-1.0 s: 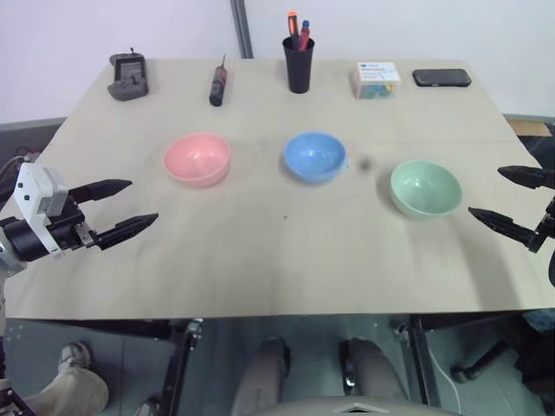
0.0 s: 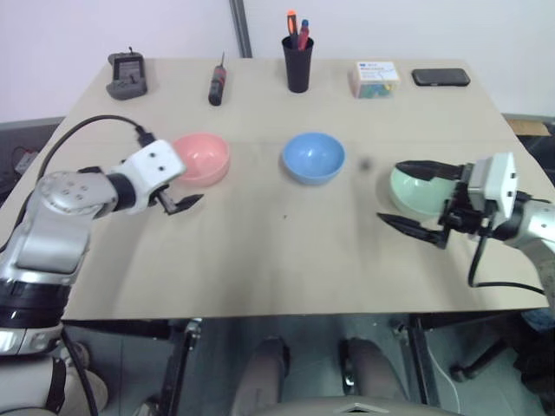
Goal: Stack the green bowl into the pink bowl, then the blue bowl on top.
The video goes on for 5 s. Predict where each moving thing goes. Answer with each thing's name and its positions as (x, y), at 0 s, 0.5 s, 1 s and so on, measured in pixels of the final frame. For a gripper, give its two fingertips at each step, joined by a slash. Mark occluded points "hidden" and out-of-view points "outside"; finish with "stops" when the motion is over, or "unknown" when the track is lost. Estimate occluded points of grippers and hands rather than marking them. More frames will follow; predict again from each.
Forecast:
pink bowl: (198, 160) (210, 165) (254, 192) (279, 217) (274, 218) stops
green bowl: (425, 189) (425, 189) (425, 189) (425, 189) (415, 186) (366, 173) (303, 185) (281, 207) (269, 215) stops
blue bowl: (313, 158) (313, 158) (313, 158) (313, 158) (313, 158) (313, 158) (313, 158) (313, 158) (305, 158) (317, 147) (301, 152)
left gripper: (180, 172)/(205, 194) (216, 178)/(227, 196) (259, 213)/(263, 224) (283, 223)/(283, 252) (265, 192)/(278, 234) (232, 192)/(249, 228) (213, 193)/(231, 226) (209, 191)/(228, 225) (205, 189)/(225, 222) (201, 188)/(223, 220) (192, 197)/(214, 230)
right gripper: (395, 165)/(376, 214) (359, 171)/(344, 222) (370, 179)/(352, 227) (377, 179)/(357, 223) (390, 181)/(368, 209) (347, 188)/(336, 203) (302, 188)/(295, 206) (308, 150)/(299, 190) (311, 154)/(307, 187) (314, 168)/(313, 179) (305, 158)/(302, 180)

